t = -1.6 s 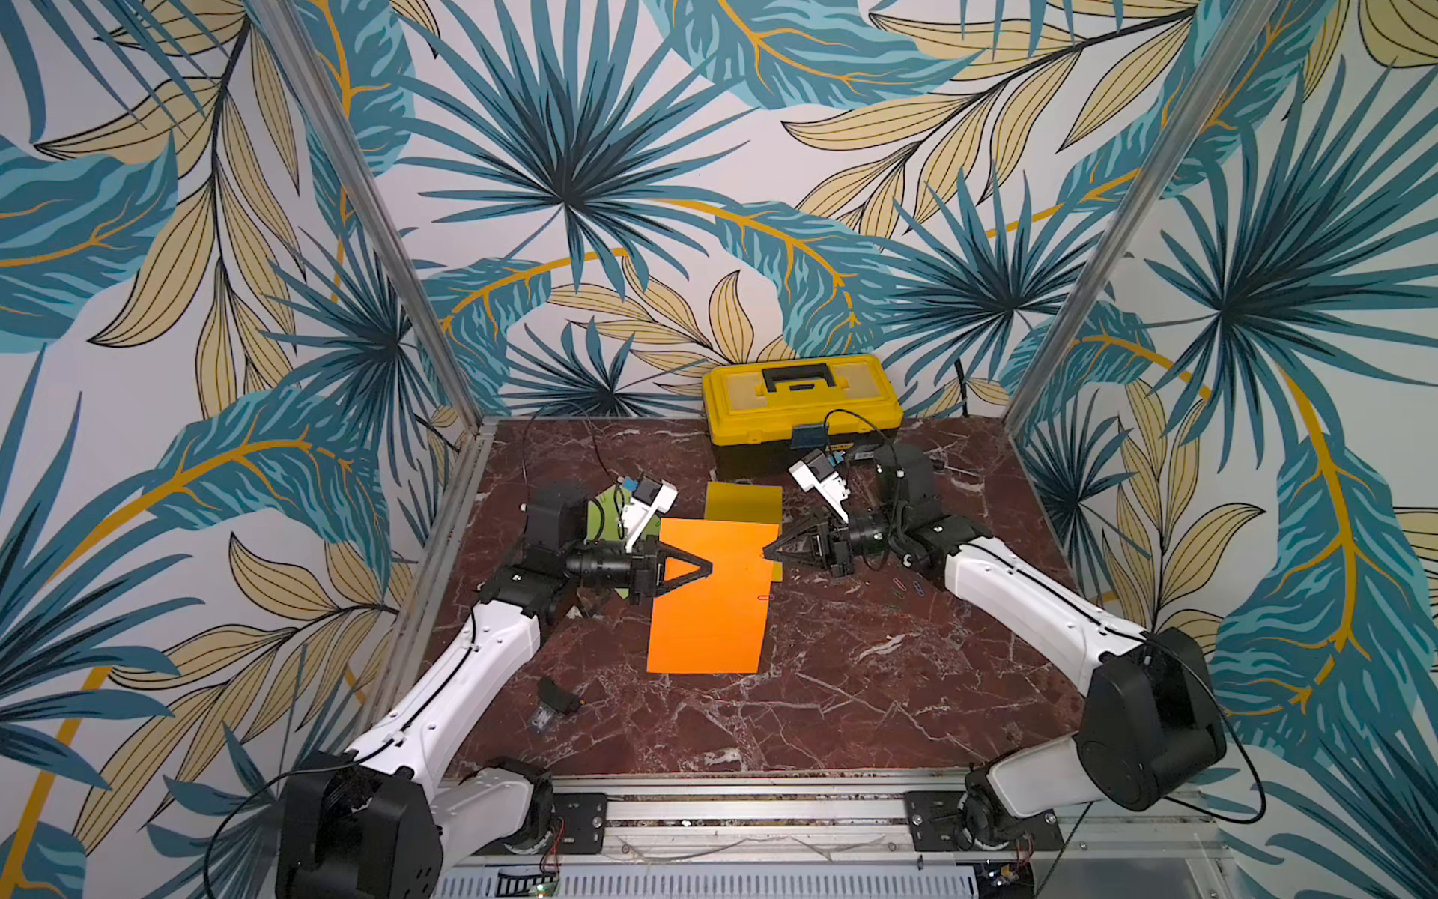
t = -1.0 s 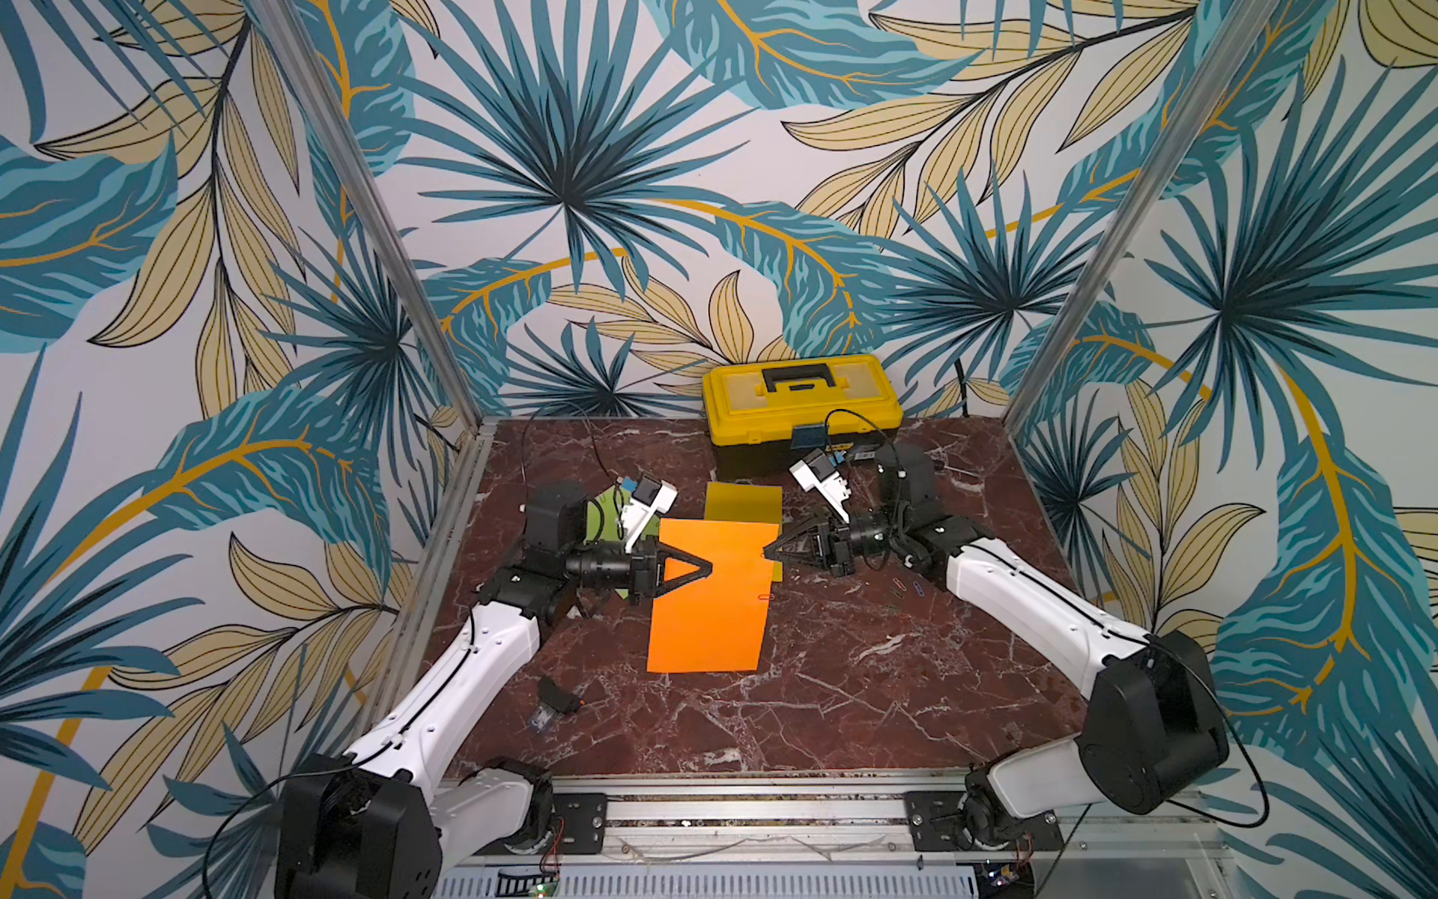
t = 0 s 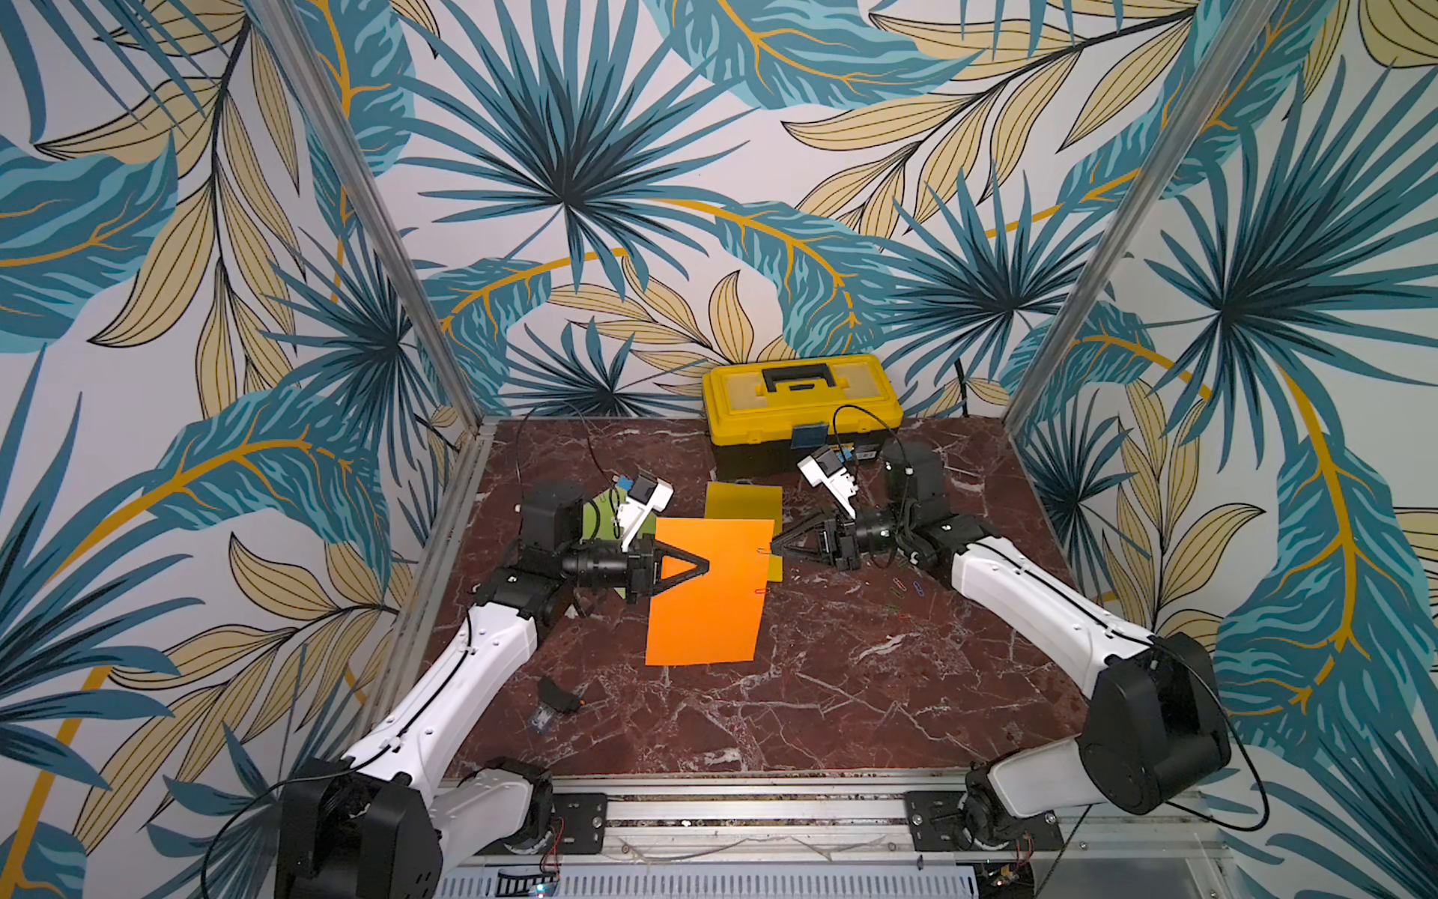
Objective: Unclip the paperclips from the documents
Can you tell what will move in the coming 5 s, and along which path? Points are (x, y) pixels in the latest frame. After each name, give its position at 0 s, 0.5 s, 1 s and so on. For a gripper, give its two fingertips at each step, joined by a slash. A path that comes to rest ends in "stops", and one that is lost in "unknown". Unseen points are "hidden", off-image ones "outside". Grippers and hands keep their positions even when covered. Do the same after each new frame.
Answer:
small paperclip: (768, 553) (767, 553) (766, 553) (766, 555) (766, 555) (766, 554) (768, 550) (771, 546) (798, 548) (858, 560) (880, 586)
right gripper: (771, 546)/(773, 553) (768, 547)/(771, 553) (766, 548)/(768, 553) (766, 551)/(768, 555) (766, 551)/(768, 555) (768, 549)/(770, 554) (769, 547)/(771, 551) (771, 544)/(773, 548) (798, 546)/(800, 551) (858, 557)/(860, 562) (880, 583)/(882, 588)

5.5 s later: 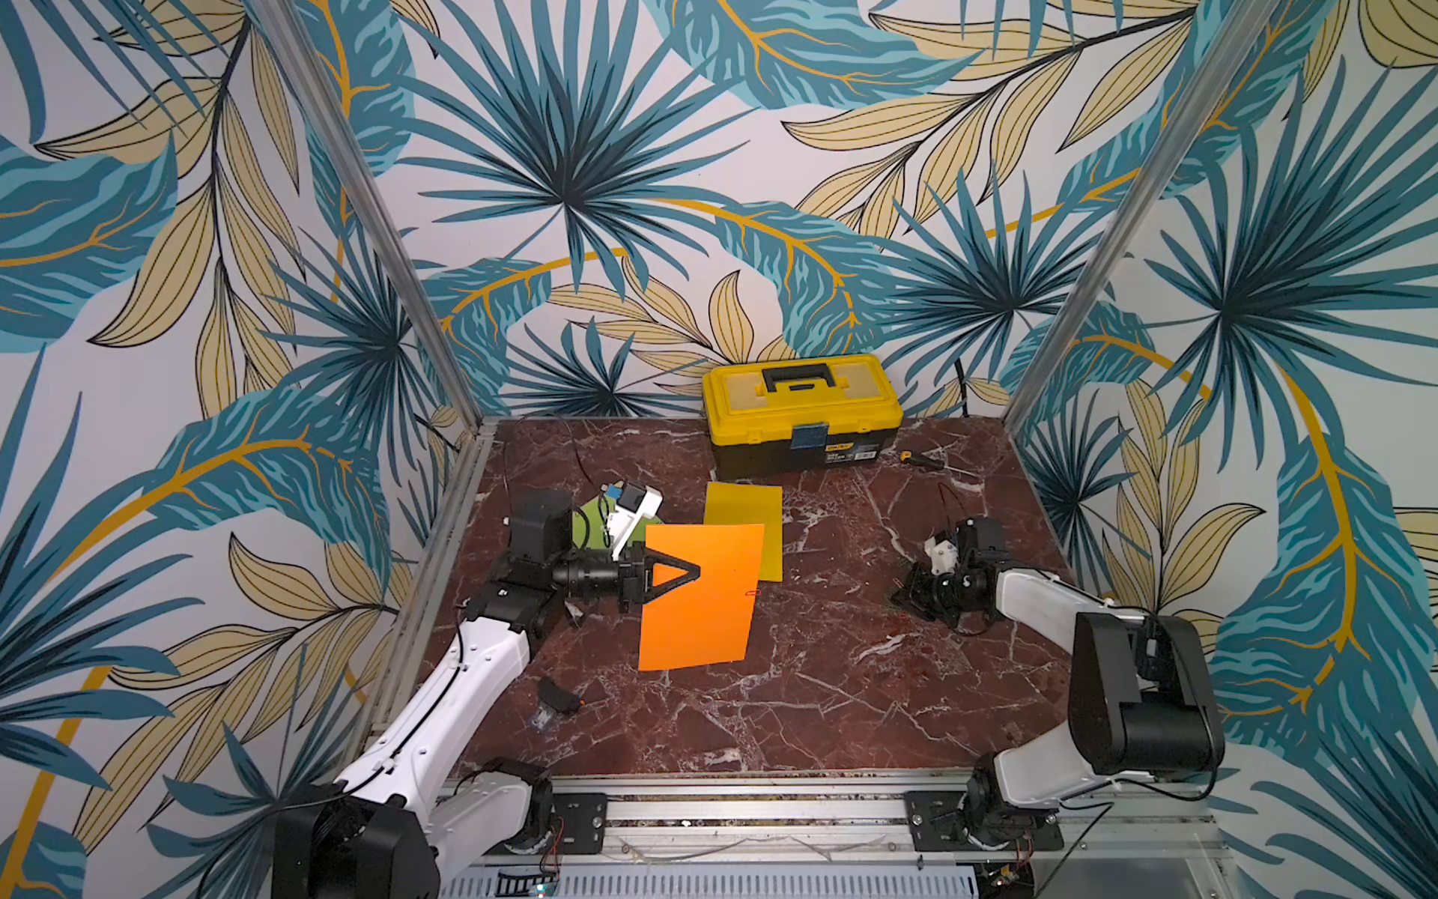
right gripper: (890, 596)/(894, 602) (882, 588)/(888, 598) (847, 565)/(852, 577) (787, 552)/(792, 565) (750, 554)/(757, 565) (738, 547)/(744, 556) (734, 539)/(739, 547) (737, 530)/(739, 537) (739, 535)/(744, 544) (755, 555)/(759, 566) (750, 566)/(755, 573)

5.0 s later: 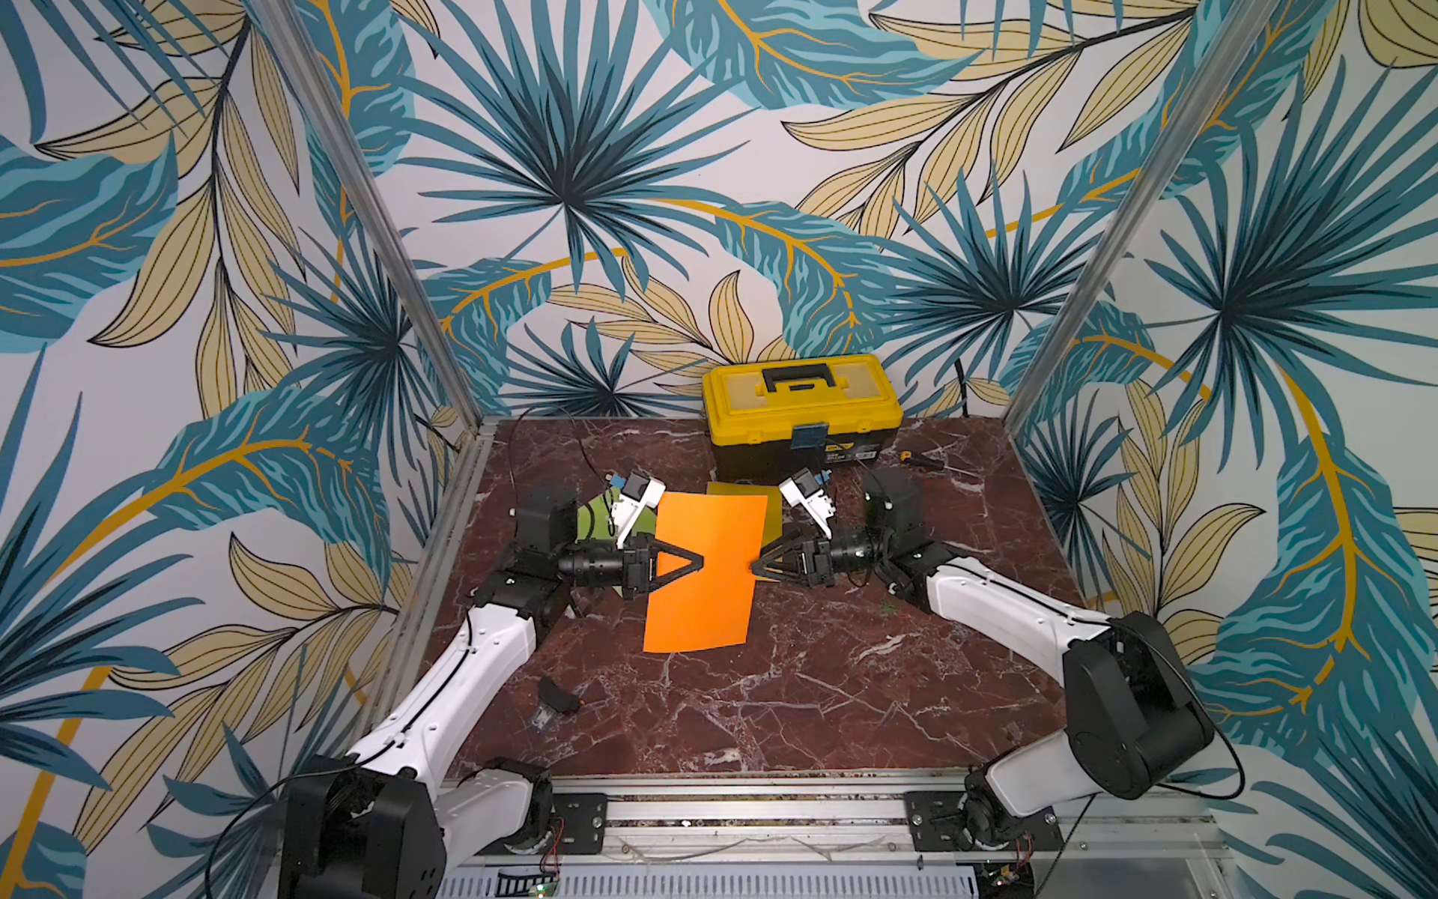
small paperclip: (750, 569) (753, 569) (756, 570) (759, 573) (759, 573) (759, 573) (769, 570) (782, 565) (822, 557) (876, 573) (890, 591)
right gripper: (750, 566)/(755, 573) (753, 566)/(755, 573) (754, 568)/(757, 573) (758, 570)/(761, 575) (761, 569)/(763, 574) (763, 570)/(766, 575) (772, 567)/(774, 572) (782, 563)/(784, 567) (822, 555)/(824, 559) (876, 571)/(879, 575) (890, 589)/(892, 593)

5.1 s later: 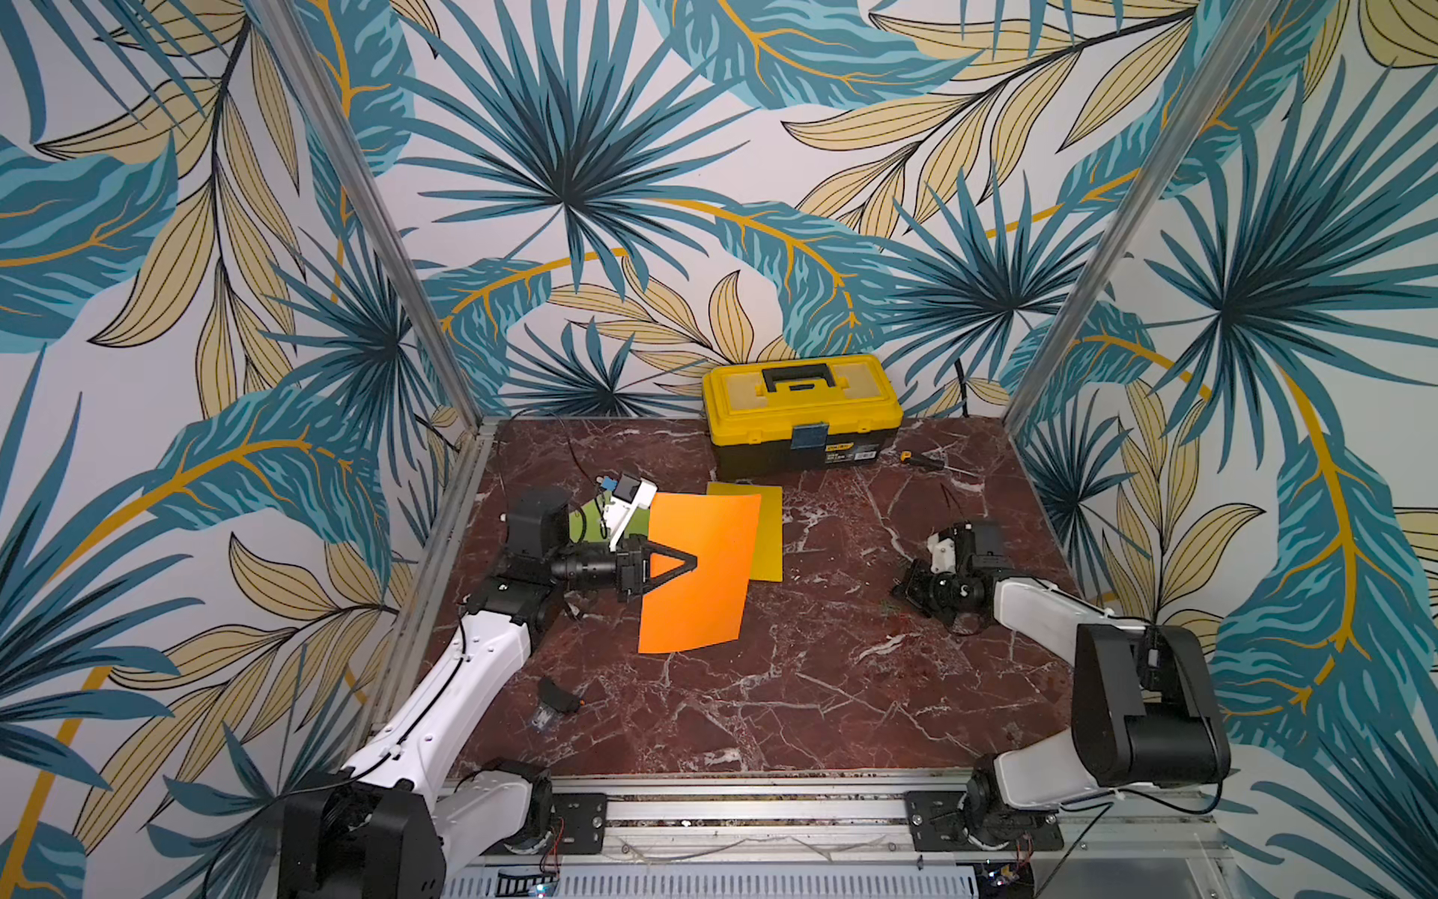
orange paper sheet: (697, 571) (697, 573) (698, 571) (701, 567) (713, 557) (719, 555) (719, 556) (719, 557) (723, 557) (734, 557) (766, 549)
right gripper: (890, 591)/(892, 596) (886, 593)/(892, 601) (858, 576)/(864, 586) (819, 555)/(824, 566) (767, 552)/(773, 565) (741, 563)/(748, 572) (740, 558)/(745, 565) (738, 552)/(741, 558) (740, 547)/(742, 552) (750, 544)/(752, 549) (776, 533)/(778, 538)

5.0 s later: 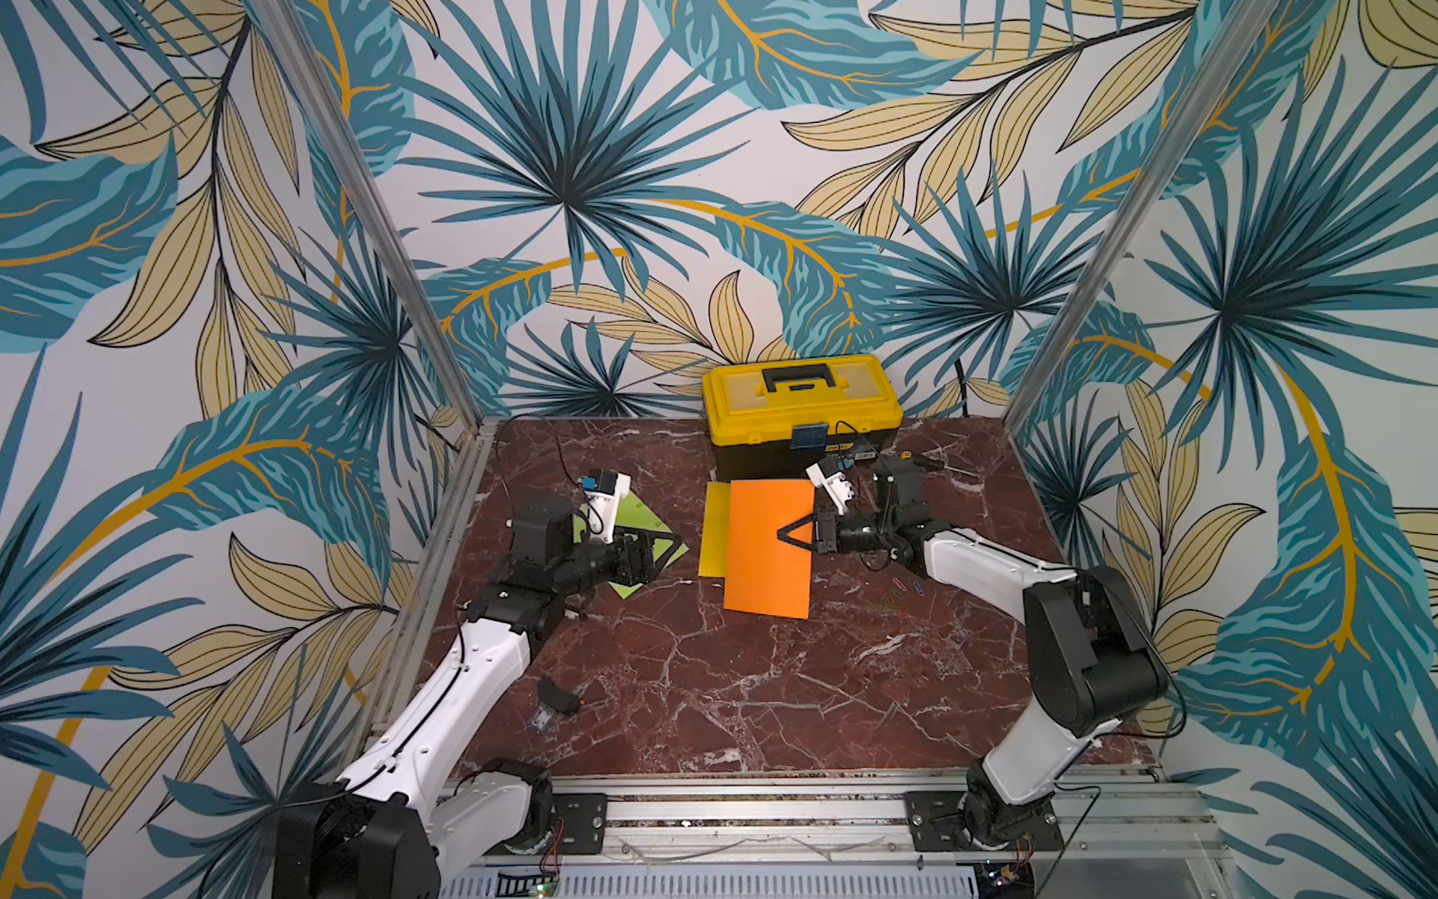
lime green paper sheet: (625, 537) (625, 537) (625, 537) (625, 537) (625, 537) (642, 561) (663, 601) (683, 640) (693, 663) stops
left gripper: (681, 539)/(672, 557) (661, 551)/(654, 569) (658, 550)/(652, 569) (656, 549)/(652, 569) (657, 557)/(652, 574) (669, 592)/(662, 608) (688, 635)/(680, 653) (707, 675)/(697, 696) (691, 682)/(685, 704) (652, 647)/(654, 670) (667, 631)/(668, 652)
right gripper: (777, 533)/(780, 537) (786, 533)/(789, 537) (796, 530)/(802, 537) (812, 525)/(820, 535) (823, 525)/(832, 536) (822, 535)/(831, 546) (805, 555)/(815, 565) (779, 582)/(792, 590) (757, 604)/(770, 611) (743, 628)/(757, 635) (735, 660)/(748, 666)

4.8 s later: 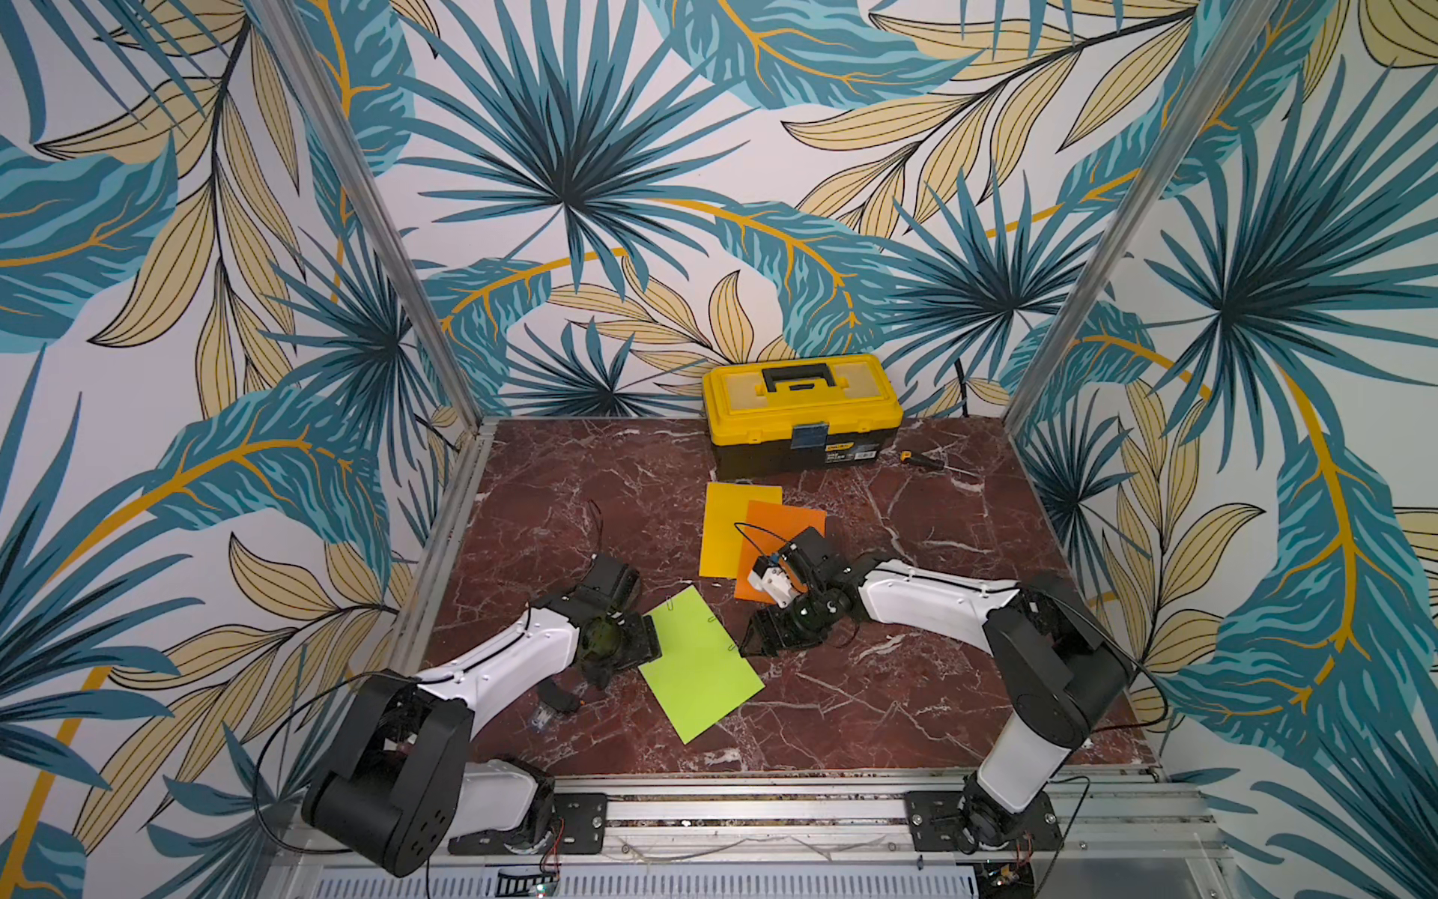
lime green paper sheet: (692, 663) (705, 661) (719, 672) (721, 674) (721, 674) (723, 672) stops
left gripper: (656, 634)/(658, 656) (682, 626)/(683, 645) (698, 630)/(698, 648) (692, 632)/(690, 650) (692, 623)/(690, 641) (699, 616)/(697, 634) (700, 614)/(697, 631) stops
right gripper: (739, 650)/(753, 656) (728, 676)/(742, 681) (742, 706)/(755, 709) (744, 671)/(758, 677) (737, 641)/(750, 645) (726, 629)/(739, 634) stops

